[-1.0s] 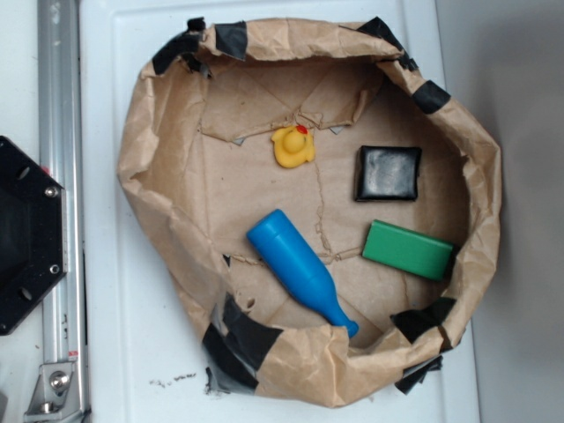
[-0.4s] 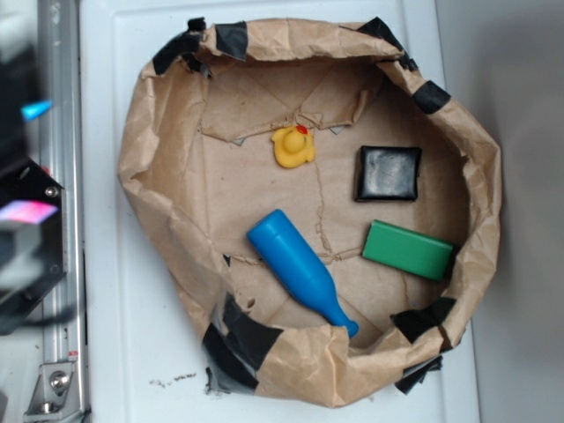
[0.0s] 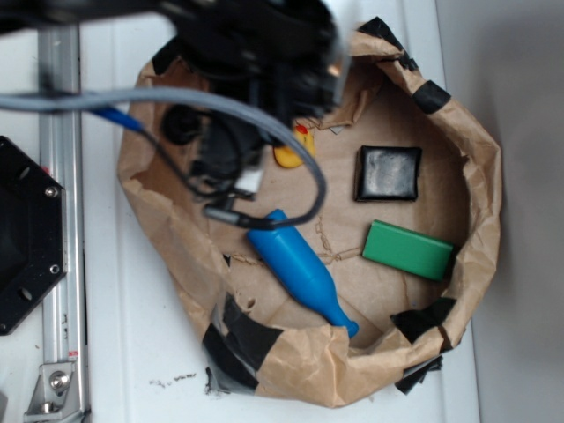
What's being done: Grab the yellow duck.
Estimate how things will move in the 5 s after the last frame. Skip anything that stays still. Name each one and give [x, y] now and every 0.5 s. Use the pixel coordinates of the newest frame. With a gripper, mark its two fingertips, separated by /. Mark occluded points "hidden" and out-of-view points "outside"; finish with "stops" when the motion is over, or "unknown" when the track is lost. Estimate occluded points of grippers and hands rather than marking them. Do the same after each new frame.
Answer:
black robot gripper: [295, 110]/[231, 157] [315, 151]/[253, 192] [323, 126]/[259, 165] [324, 109]/[260, 148] [324, 109]/[260, 148] [325, 111]/[261, 150] [328, 119]/[266, 157] stops

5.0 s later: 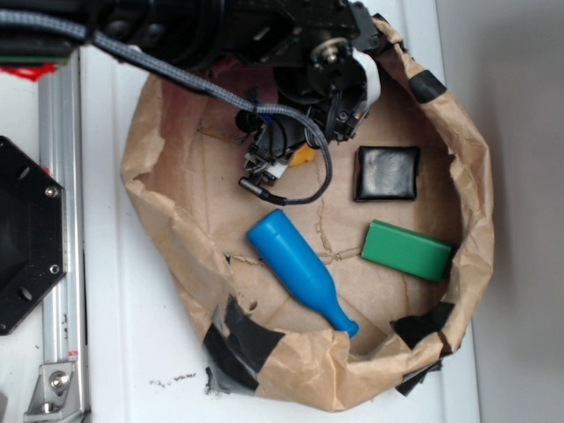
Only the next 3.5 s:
blue plastic bottle: [300, 271] [300, 270] [301, 270] [301, 271] [301, 271] [300, 273] [292, 284] [292, 284]
black robot gripper: [324, 122]/[267, 160] [321, 128]/[273, 161] [314, 132]/[280, 157] [308, 135]/[283, 154] [306, 135]/[282, 153] [299, 142]/[275, 161] [279, 163]/[255, 180] [285, 161]/[262, 178]

